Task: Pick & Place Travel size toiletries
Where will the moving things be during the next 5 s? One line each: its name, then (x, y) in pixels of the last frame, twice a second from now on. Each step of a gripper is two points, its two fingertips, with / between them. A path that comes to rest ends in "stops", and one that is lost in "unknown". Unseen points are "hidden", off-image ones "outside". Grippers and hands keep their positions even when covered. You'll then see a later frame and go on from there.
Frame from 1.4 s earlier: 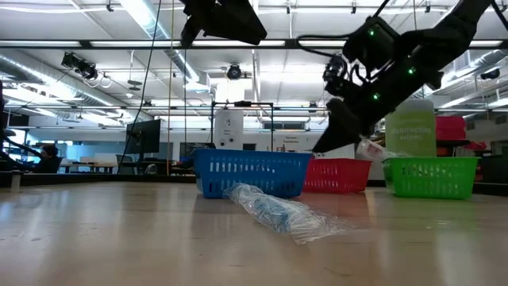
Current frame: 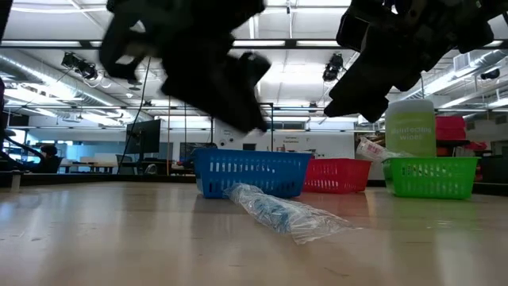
blue toothbrush in clear wrapper: (282, 213) (287, 213) (308, 213) (341, 149) (355, 136) (363, 136) (369, 137) (367, 139) (380, 138) (393, 136) (401, 138)
robot's left gripper: (269, 125)/(254, 126) (275, 193)/(245, 208) (268, 207)/(264, 209) (311, 118)/(310, 119) (317, 110)/(316, 111) (324, 106)/(323, 107) (327, 103)/(325, 106) (328, 100)/(323, 109) (315, 35)/(314, 43) (257, 15)/(259, 16) (245, 33)/(247, 33)
robot's right gripper: (332, 97)/(327, 112) (334, 103)/(328, 116) (331, 99)/(326, 114) (334, 90)/(331, 112) (323, 113)/(322, 132) (317, 104)/(314, 123) (318, 113)/(316, 120) (311, 116)/(311, 123) (333, 97)/(334, 101) (381, 129)/(384, 130) (395, 148)/(400, 149)

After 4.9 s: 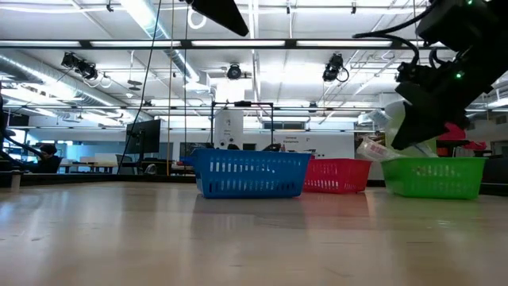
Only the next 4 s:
blue toothbrush in clear wrapper: (403, 135) (394, 148) (389, 153) stops
robot's left gripper: (245, 33)/(247, 33) (236, 9)/(238, 10) outside outside (110, 2)/outside (120, 26)/(118, 24) (119, 36)/(116, 34) (119, 52)/(115, 49) (106, 44)/(101, 42)
robot's right gripper: (394, 146)/(398, 147) (391, 139)/(398, 141) (383, 18)/(379, 28) outside outside (427, 32)/(427, 32) (417, 55)/(417, 55) (414, 65)/(414, 65) (411, 72)/(411, 72)

